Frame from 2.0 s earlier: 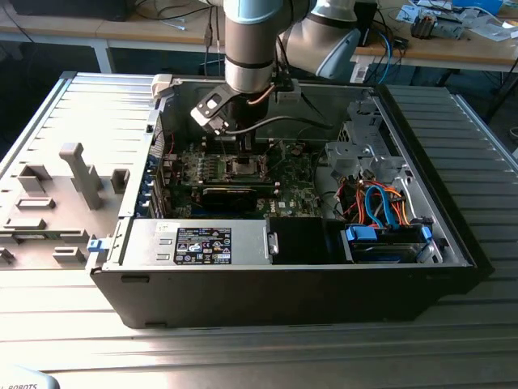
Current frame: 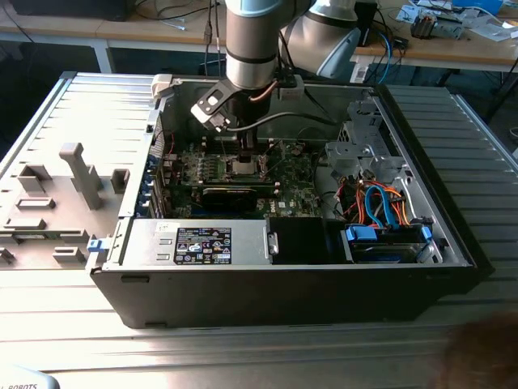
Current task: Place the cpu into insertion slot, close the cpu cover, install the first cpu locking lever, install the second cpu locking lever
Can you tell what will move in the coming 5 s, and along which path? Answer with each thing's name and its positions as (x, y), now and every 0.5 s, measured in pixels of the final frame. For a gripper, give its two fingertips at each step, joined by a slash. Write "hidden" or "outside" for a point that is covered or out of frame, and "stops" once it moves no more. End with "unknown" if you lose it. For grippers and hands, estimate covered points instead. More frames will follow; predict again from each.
gripper: (245, 161)/(245, 161) (247, 161)/(247, 161) (252, 162)/(252, 161) (258, 162)/(258, 162) (264, 162)/(264, 162) (268, 162)/(268, 162) (272, 161)/(272, 161) (272, 157)/(272, 157) (273, 152)/(273, 151) (275, 149)/(275, 149) (279, 147)/(279, 147)

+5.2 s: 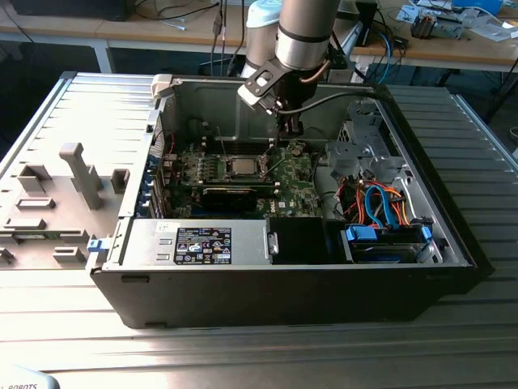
metal CPU socket cover: (274, 157) (274, 157) (274, 157) (273, 157) (272, 156) (270, 155) (268, 155) (267, 154) (266, 154) stops
gripper: (281, 146)/(281, 146) (293, 145)/(293, 145) (296, 147)/(296, 146) (293, 149)/(293, 149) (287, 149)/(287, 149) (285, 149)/(285, 149) (283, 149)/(283, 149) (281, 149)/(281, 149) (279, 149)/(279, 149) (278, 149)/(277, 149) (275, 149)/(275, 149)

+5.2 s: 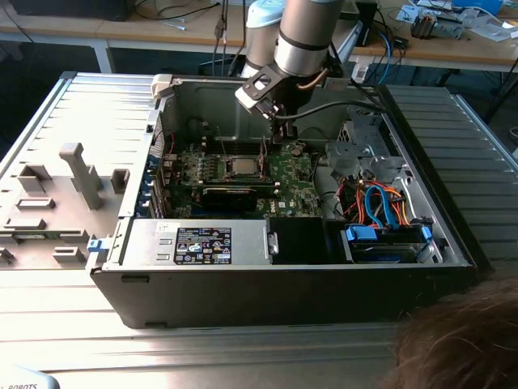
metal CPU socket cover: (262, 154) (252, 160) (245, 165) stops
gripper: (274, 149)/(274, 149) (271, 149)/(270, 149) (264, 149)/(264, 149) (257, 152)/(257, 152) (253, 156)/(253, 156) (246, 158)/(246, 158) (243, 160)/(243, 160) (238, 163)/(238, 163) (238, 165)/(238, 165) (237, 166)/(237, 166) (240, 163)/(240, 163)

